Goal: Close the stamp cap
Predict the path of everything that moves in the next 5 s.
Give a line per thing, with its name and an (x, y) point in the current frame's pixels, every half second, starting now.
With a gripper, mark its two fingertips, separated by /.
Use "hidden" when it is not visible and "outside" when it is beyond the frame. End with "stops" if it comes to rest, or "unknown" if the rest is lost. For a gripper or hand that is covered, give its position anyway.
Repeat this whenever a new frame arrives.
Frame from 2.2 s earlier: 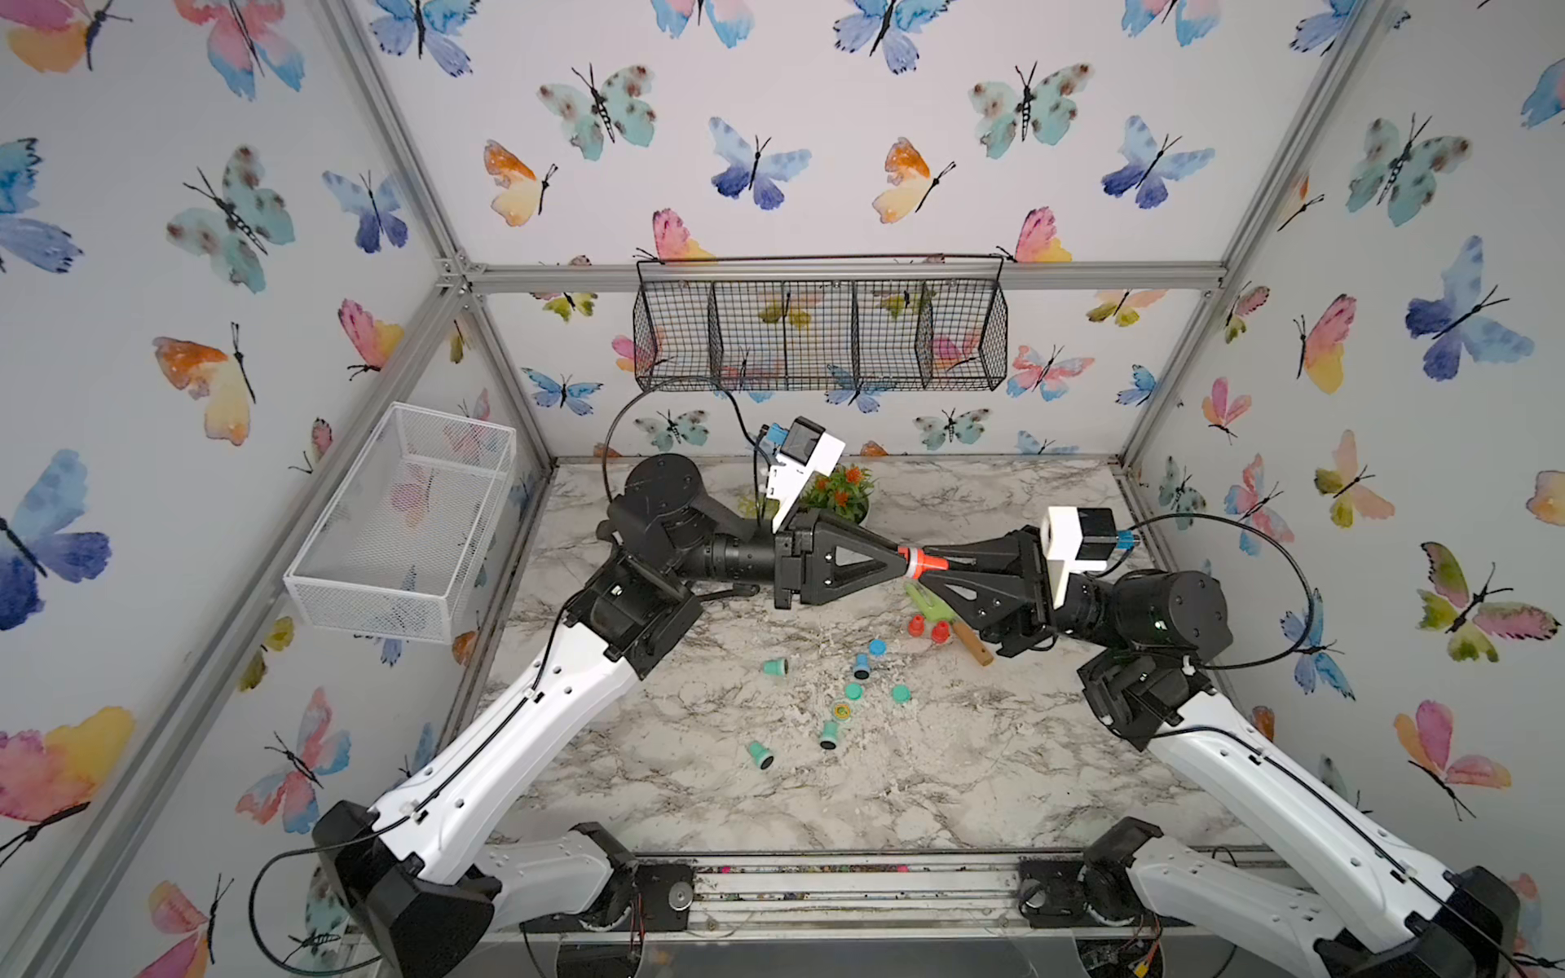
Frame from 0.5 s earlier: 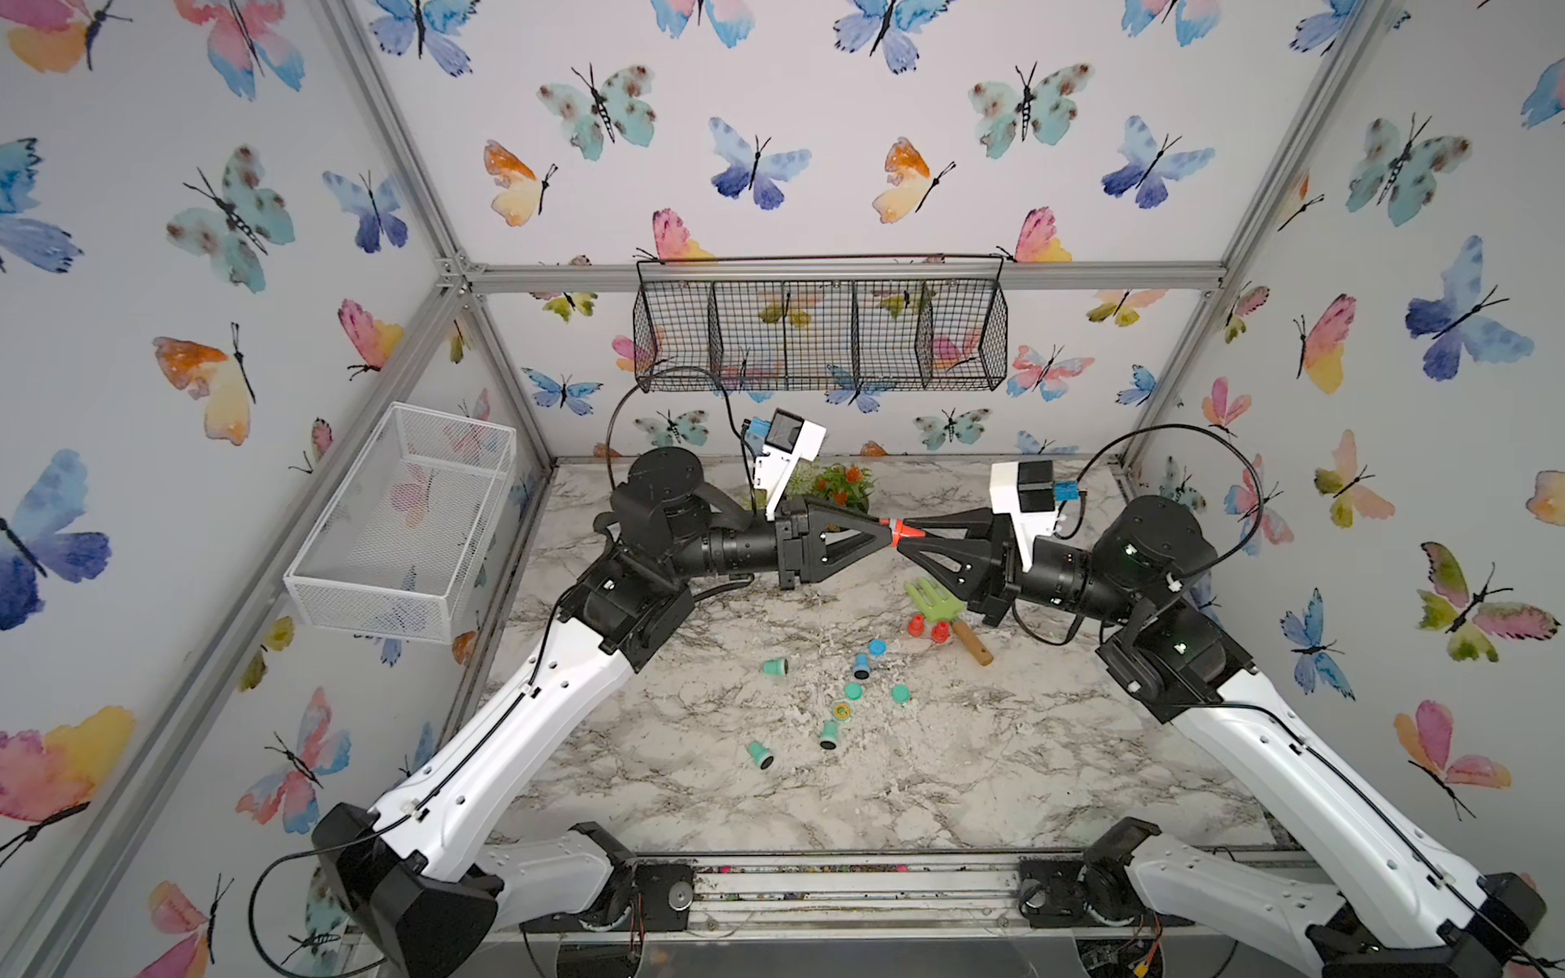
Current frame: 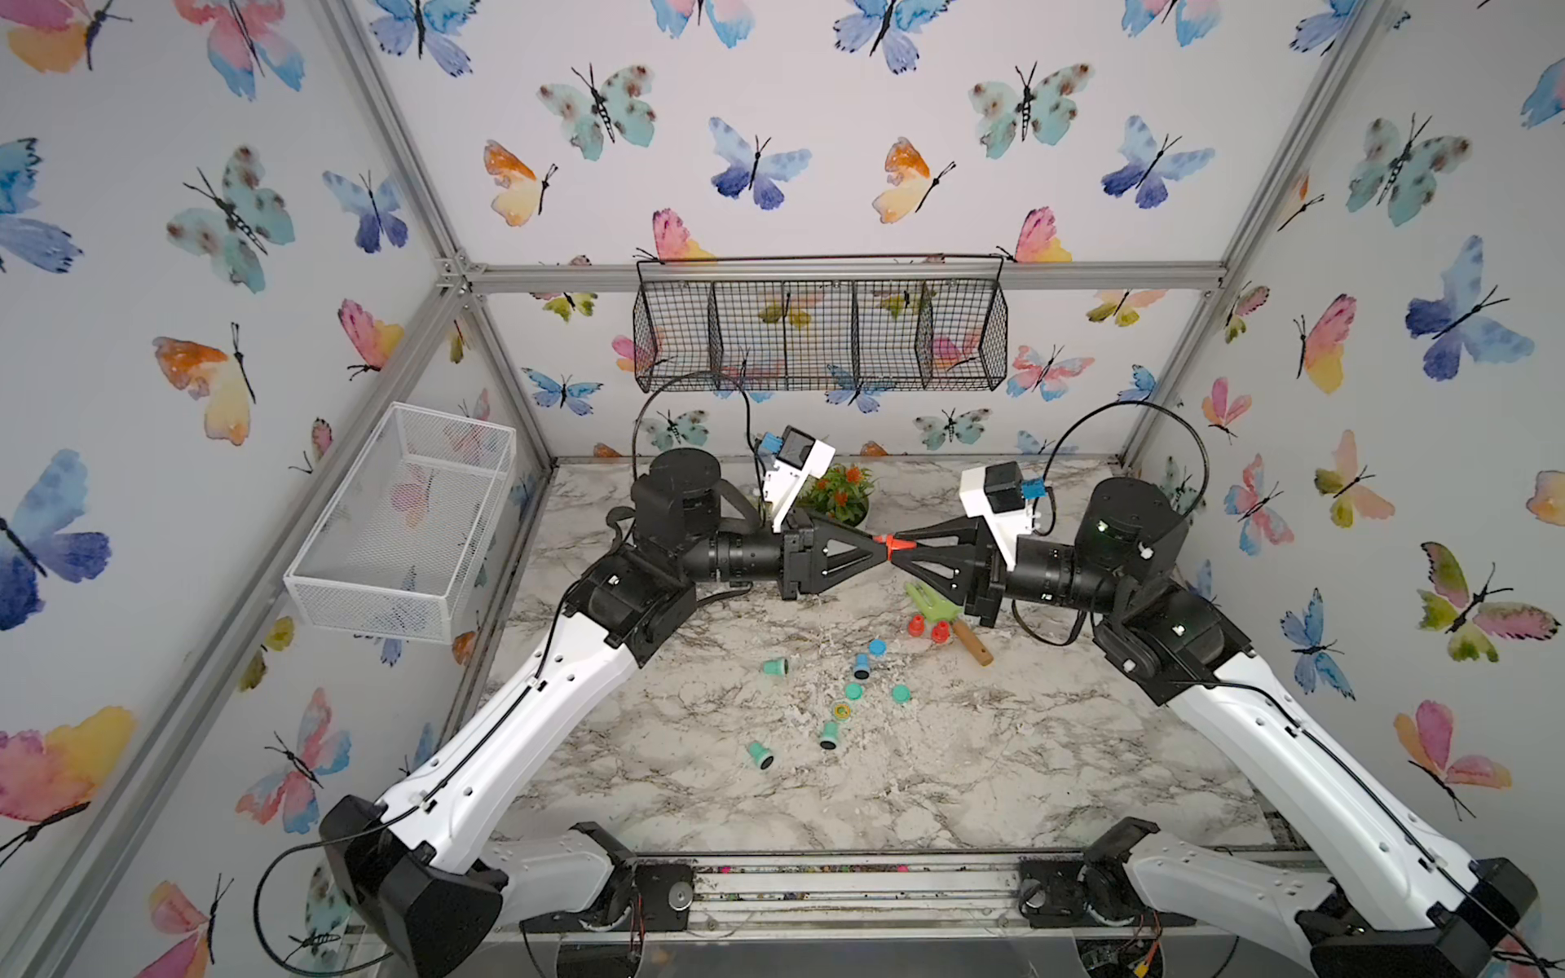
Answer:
red stamp: (897, 543) (905, 570) (912, 584) (919, 592) (932, 592) (927, 592) (922, 592) (915, 584) (915, 579) (917, 587) (917, 570)
red stamp cap: (883, 540) (888, 570) (888, 582) (895, 587) (897, 585) (897, 584) (895, 584) (893, 579) (895, 577) (897, 582) (897, 567)
robot's left gripper: (881, 547)/(886, 554) (887, 571)/(890, 579) (891, 581)/(891, 590) (896, 585)/(895, 595) (899, 585)/(899, 596) (899, 585)/(899, 596) (898, 584)/(897, 596) (897, 580)/(896, 593) (897, 576)/(897, 586) (902, 583)/(901, 593) (903, 571)/(905, 581)
robot's right gripper: (887, 558)/(889, 545) (897, 583)/(898, 569) (906, 598)/(905, 582) (914, 603)/(914, 586) (929, 600)/(930, 583) (924, 599)/(925, 582) (916, 601)/(916, 584) (910, 592)/(910, 576) (905, 591)/(905, 574) (907, 597)/(907, 580) (903, 582)/(903, 567)

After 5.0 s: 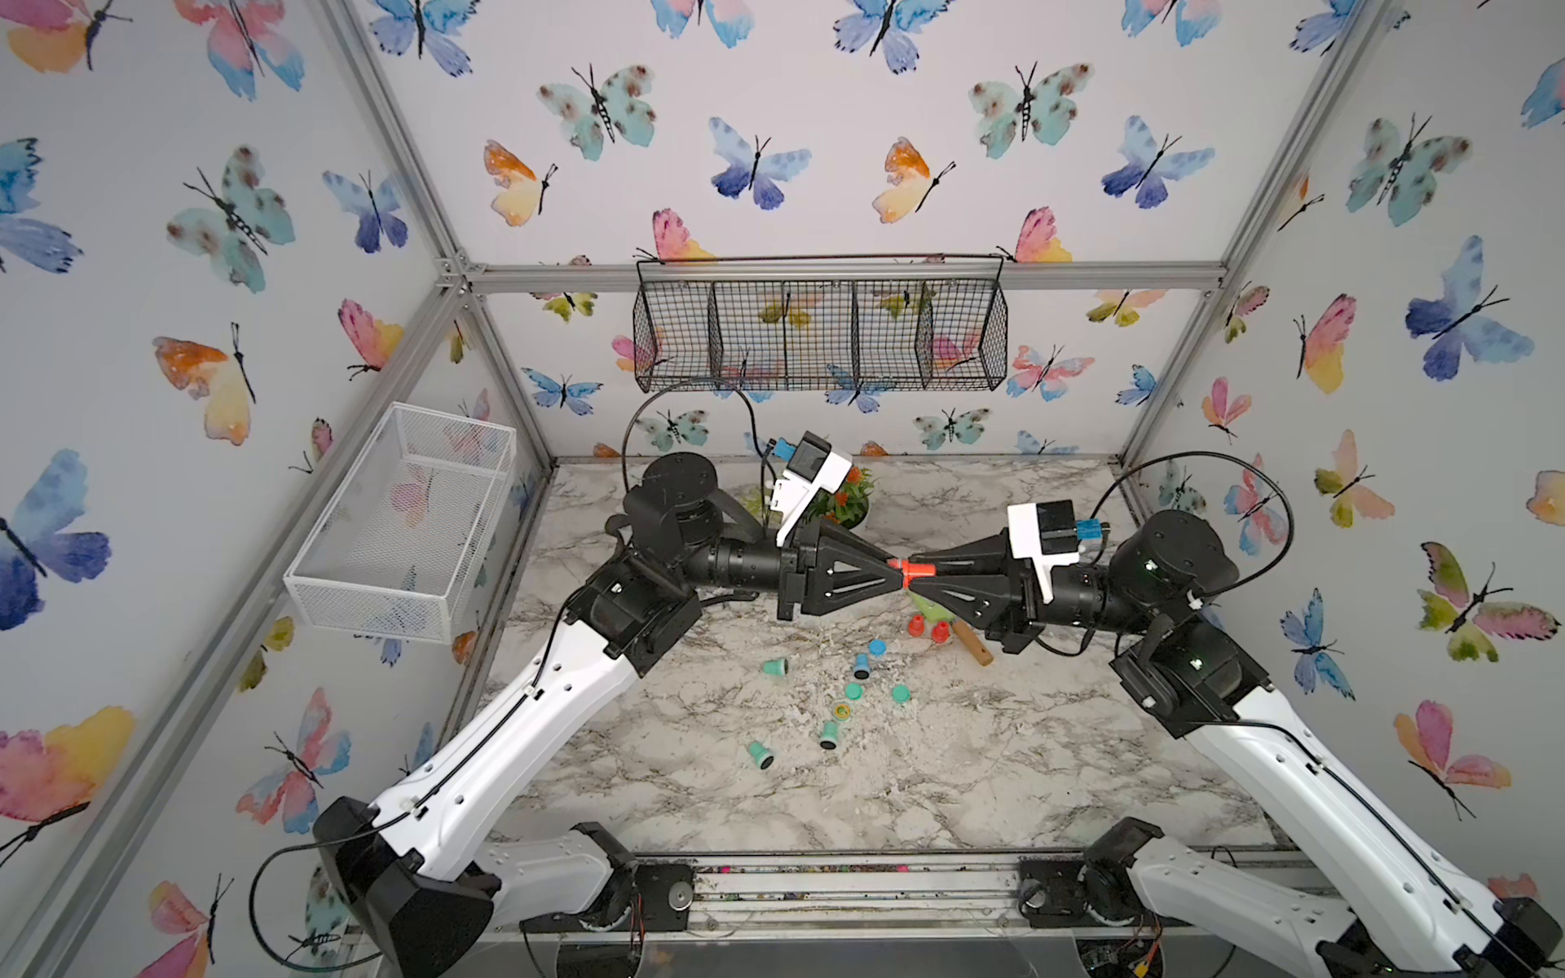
red stamp: (917, 570) (917, 560) (908, 558) (902, 554) (906, 566) (920, 592) (907, 592) (888, 591) (887, 586) (887, 567) (912, 528)
red stamp cap: (897, 567) (900, 570) (898, 571) (890, 573) (877, 598) (872, 612) (867, 605) (863, 599) (864, 596) (870, 583) (875, 584)
robot's left gripper: (903, 571)/(905, 581) (910, 569)/(911, 583) (908, 571)/(911, 584) (893, 562)/(899, 578) (884, 586)/(887, 609) (878, 595)/(878, 623) (877, 588)/(877, 614) (876, 582)/(877, 609) (878, 582)/(879, 608) (878, 569)/(881, 593) (889, 586)/(896, 604)
robot's right gripper: (903, 582)/(903, 567) (901, 576)/(898, 562) (893, 564)/(893, 552) (892, 547)/(892, 538) (901, 565)/(899, 551) (924, 598)/(921, 578) (903, 602)/(898, 580) (882, 601)/(878, 580) (882, 594)/(881, 573) (877, 574)/(878, 555) (909, 508)/(917, 497)

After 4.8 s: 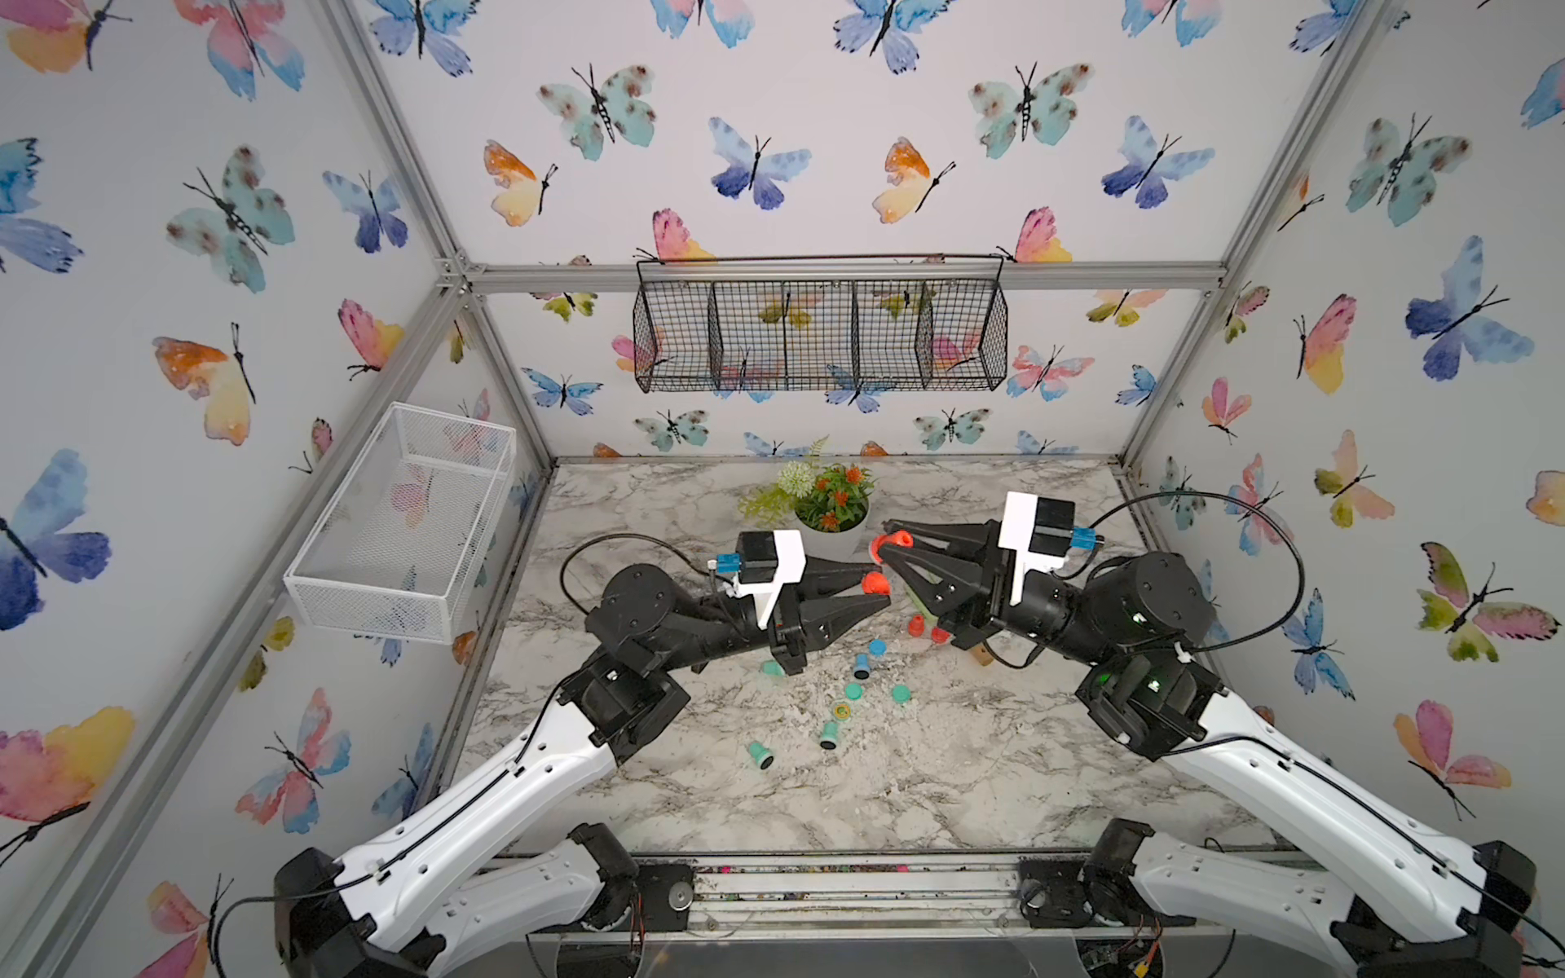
red stamp: (893, 543) (942, 506) (944, 526) (955, 530) (964, 533) (968, 531) (950, 596) (935, 703) (917, 746) (903, 747) (910, 734)
red stamp cap: (875, 584) hidden hidden hidden (900, 743) (893, 756) (894, 761) (895, 760) (895, 760) (893, 762) (887, 784)
robot's left gripper: (880, 570)/(886, 591) (867, 615)/(877, 626) (890, 734)/(897, 746) (915, 728)/(920, 742) (898, 729)/(908, 758) (891, 733)/(903, 768) (900, 738)/(908, 774) stops
robot's right gripper: (883, 542)/(888, 527) (921, 505)/(932, 498) (927, 523)/(938, 517) (939, 523)/(951, 517) (953, 526)/(965, 521) (951, 527)/(962, 522) (934, 568)/(945, 563) (924, 698)/(932, 697) (897, 747)/(903, 748) (887, 749)/(894, 751) (896, 737)/(903, 738)

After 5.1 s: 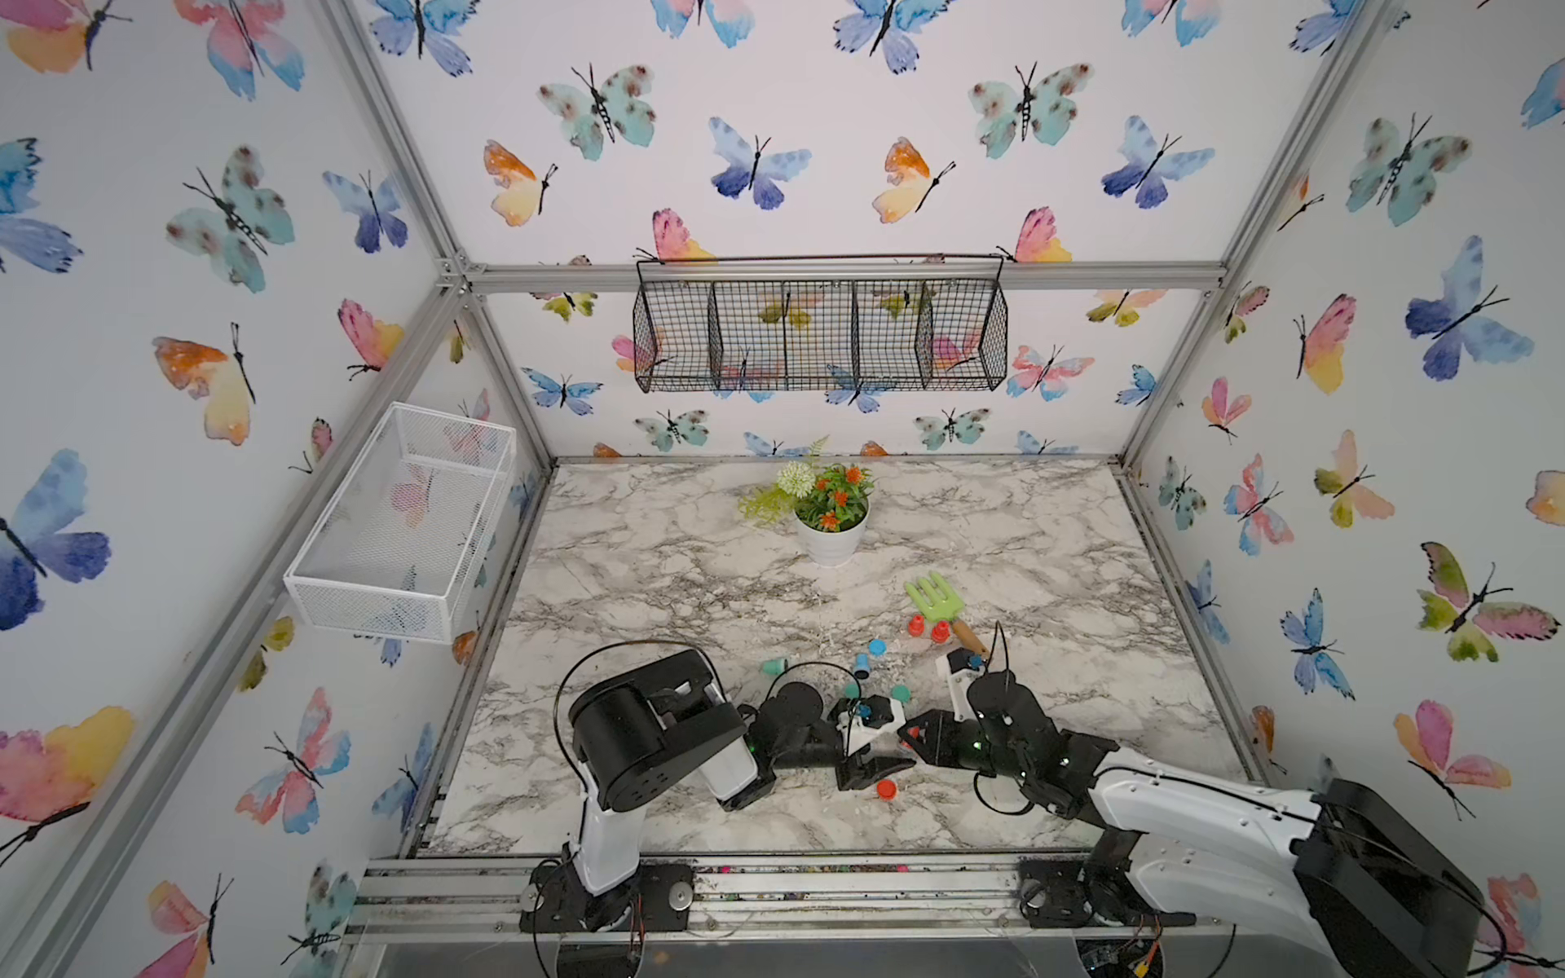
red stamp: (912, 731) (918, 705) (919, 645) (900, 617) (897, 612) (900, 621) (891, 652) (885, 668) (888, 668) (897, 660) hidden
robot's left gripper: (905, 724)/(914, 762) (905, 693)/(918, 731) (883, 617)/(903, 653) (880, 594)/(903, 634) (893, 592)/(906, 615) (899, 610)/(907, 630) (895, 644)/(900, 666) (885, 654)/(890, 677) (885, 656)/(889, 679) (830, 603)/(853, 655) (724, 527)/(764, 551)
robot's right gripper: (900, 729)/(908, 730) (901, 706)/(909, 706) (903, 638)/(910, 637) (897, 593)/(900, 593) (895, 596)/(897, 595) (897, 601)/(906, 598) (891, 633)/(900, 622) (891, 665)/(896, 657) (884, 665)/(887, 661) (897, 664)/(904, 661) (895, 778)/(904, 774)

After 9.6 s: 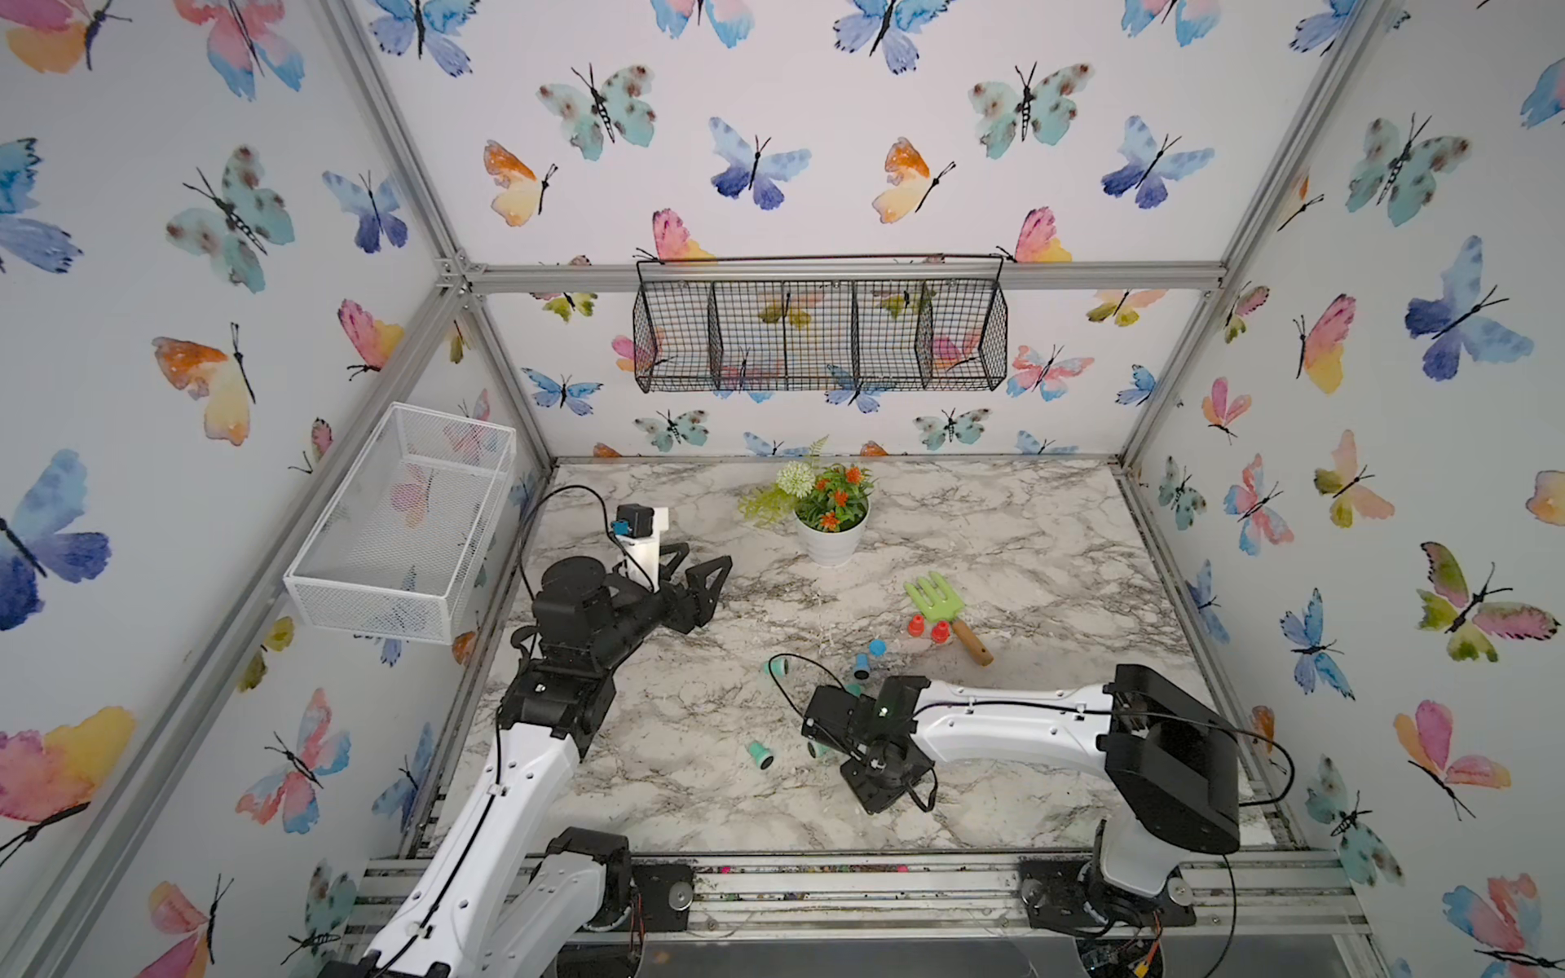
blue stamp: (863, 665) (863, 665) (863, 665) (863, 665) (863, 665) (863, 665) (863, 665) (863, 665) (859, 649) (851, 638) (845, 626)
robot's left gripper: (688, 547)/(728, 559) (689, 549)/(728, 561) (690, 550)/(729, 562) (690, 550)/(729, 562) (690, 550)/(729, 562) (690, 553)/(729, 564) (689, 553)/(729, 564) (689, 553)/(729, 564) (763, 585)/(796, 594) (820, 631)/(851, 639) (820, 629)/(849, 635)
robot's right gripper: (881, 796)/(890, 789) (879, 783)/(889, 777) (938, 689)/(948, 686) (944, 661)/(968, 656) (910, 631)/(935, 625) (856, 660)/(877, 656) (851, 658)/(865, 657) (851, 660)/(861, 659) (850, 640)/(859, 643) (835, 622)/(841, 629) (829, 615)/(835, 622)

